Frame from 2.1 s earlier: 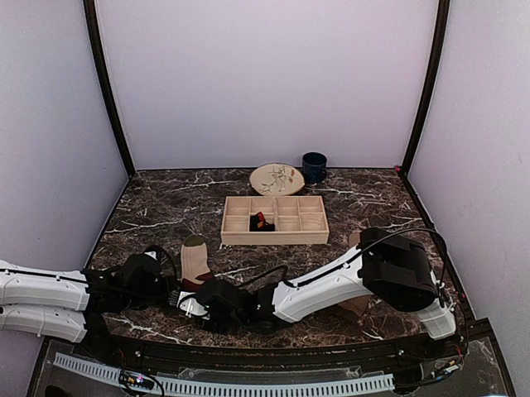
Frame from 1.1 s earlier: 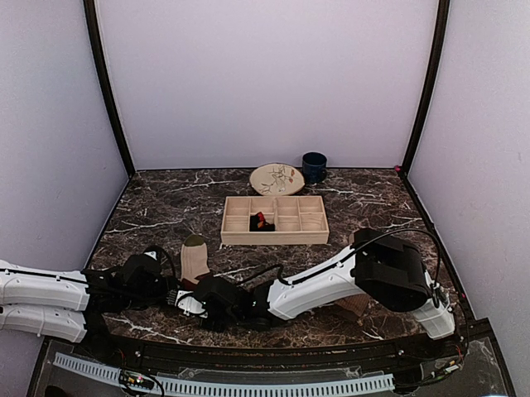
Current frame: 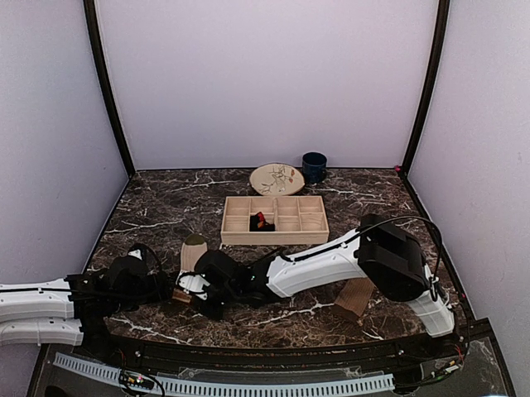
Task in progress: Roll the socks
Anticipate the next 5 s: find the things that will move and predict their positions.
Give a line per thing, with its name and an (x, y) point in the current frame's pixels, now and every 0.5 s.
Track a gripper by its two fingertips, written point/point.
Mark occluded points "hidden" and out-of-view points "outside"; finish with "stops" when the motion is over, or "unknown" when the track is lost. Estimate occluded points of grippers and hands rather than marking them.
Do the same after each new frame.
beige sock with olive toe: (190, 268) (190, 261) (190, 260) (190, 256) (191, 254) stops
robot's left gripper: (154, 286)/(175, 280) (154, 285)/(175, 280) (155, 286)/(175, 282) (157, 289)/(178, 285) (159, 284)/(180, 281) (162, 281)/(183, 278) (164, 280)/(187, 278) (165, 277)/(188, 275) stops
robot's right gripper: (193, 303)/(193, 302) (192, 285)/(192, 285) (197, 289)/(197, 289) (193, 281)/(194, 281) (192, 281)/(192, 281) (194, 280)/(194, 280) (197, 277)/(198, 277) (200, 278)/(200, 278) (200, 275)/(200, 275) (200, 270)/(206, 270) (214, 264)/(221, 259)

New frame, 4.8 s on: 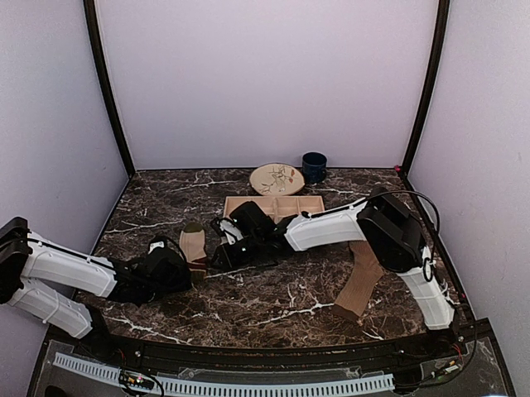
robot's right gripper: (211, 266)/(218, 263) (216, 278)/(222, 269) (208, 289)/(215, 272) (202, 291)/(207, 273) (197, 287)/(203, 270) (199, 282)/(206, 266) (192, 282)/(198, 269) (196, 282)/(201, 272) (193, 278)/(194, 276) stops

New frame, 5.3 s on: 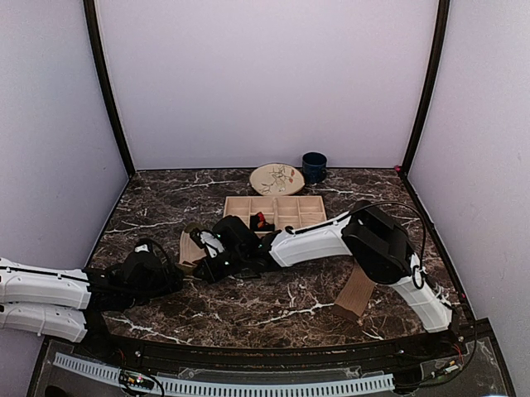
robot's left gripper: (158, 280)/(182, 272) (158, 280)/(181, 273) (158, 280)/(178, 274) (161, 276)/(181, 272) (160, 273)/(180, 268) (161, 279)/(180, 275) (166, 275)/(185, 271) (169, 271)/(186, 266) (177, 269)/(191, 263) (184, 267)/(196, 261) (185, 266)/(196, 261)
robot's right gripper: (195, 275)/(196, 275) (190, 279)/(191, 279) (190, 282)/(191, 282) (190, 283)/(191, 283) (191, 283)/(192, 283) (191, 284)/(192, 284) (191, 284)/(192, 284) (193, 280)/(200, 279) (198, 275)/(206, 272) (204, 270)/(213, 266) (213, 268)/(222, 261)

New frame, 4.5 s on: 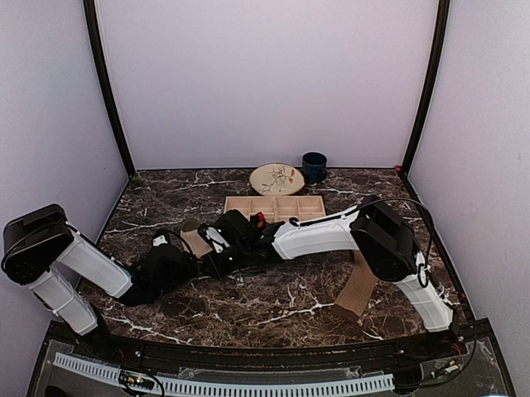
beige sock with olive toe: (199, 246) (200, 247) (199, 247) (199, 251) (199, 253) (201, 254) (203, 256) (205, 257) (206, 258) stops
robot's left gripper: (184, 267)/(196, 261) (185, 266)/(196, 261) (185, 268)/(197, 263) (168, 275)/(190, 268) (170, 278)/(196, 281) (174, 277)/(199, 285) (177, 268)/(204, 282) (188, 274)/(212, 293) (196, 272)/(220, 291) (198, 273)/(222, 291) (208, 277)/(225, 290)
robot's right gripper: (203, 270)/(212, 266) (213, 268)/(222, 261) (212, 268)/(216, 264) (207, 274)/(208, 274) (207, 276)/(208, 276) (210, 279)/(211, 279) (213, 281)/(214, 281) (217, 282)/(217, 282) (218, 283)/(218, 283) (223, 285)/(223, 285) (226, 284)/(226, 284)

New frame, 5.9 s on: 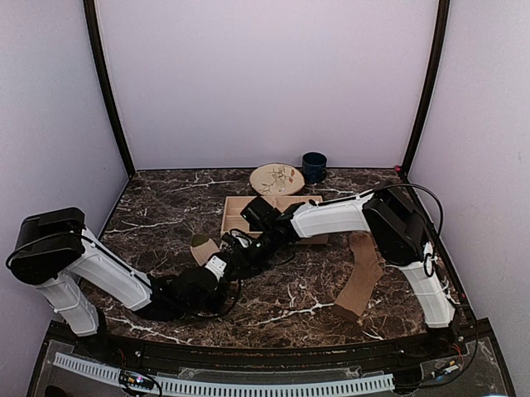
beige sock with olive toe: (211, 260) (220, 265) (230, 269) (234, 276) (235, 282) (235, 285) (236, 288) stops
robot's left gripper: (220, 281)/(229, 287) (231, 288)/(236, 292) (239, 294)/(243, 298) (244, 302)/(247, 304) (239, 309)/(241, 311) (239, 313)/(241, 315) (238, 315)/(240, 317) stops
robot's right gripper: (227, 280)/(232, 281) (231, 277)/(236, 276) (239, 277)/(246, 274) (261, 265)/(270, 260) (287, 259)/(298, 250) (272, 270)/(300, 240) (267, 326)/(277, 298) (255, 332)/(260, 305) (253, 325)/(255, 302) (250, 322)/(251, 303) (248, 320)/(248, 309)

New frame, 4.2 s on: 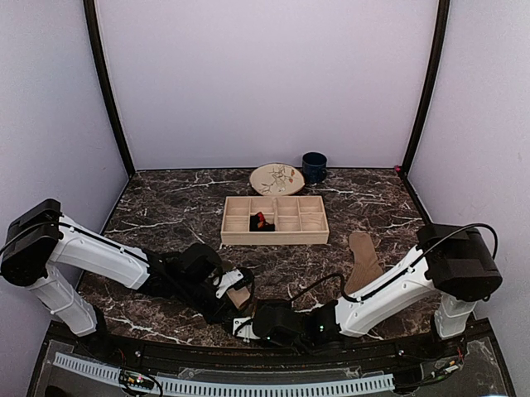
beige sock with olive toe: (236, 291) (236, 292) (236, 292) (233, 290) (230, 285) (227, 281) (226, 286) (226, 293) (227, 295) stops
robot's left gripper: (239, 318)/(241, 320) (239, 319)/(241, 321) (239, 318)/(240, 320) (225, 305)/(236, 313) (209, 291)/(223, 299) (201, 286)/(216, 293) (201, 283)/(214, 291) (207, 286)/(218, 296) (218, 305)/(224, 311) (223, 308)/(228, 314) (221, 311)/(228, 319)
robot's right gripper: (252, 323)/(254, 301) (249, 321)/(249, 304) (248, 319)/(248, 312) (243, 317)/(243, 312) (240, 314)/(241, 309) (237, 312)/(238, 308) (233, 313)/(234, 311) (230, 318)/(231, 317) (236, 317)/(237, 317) stops

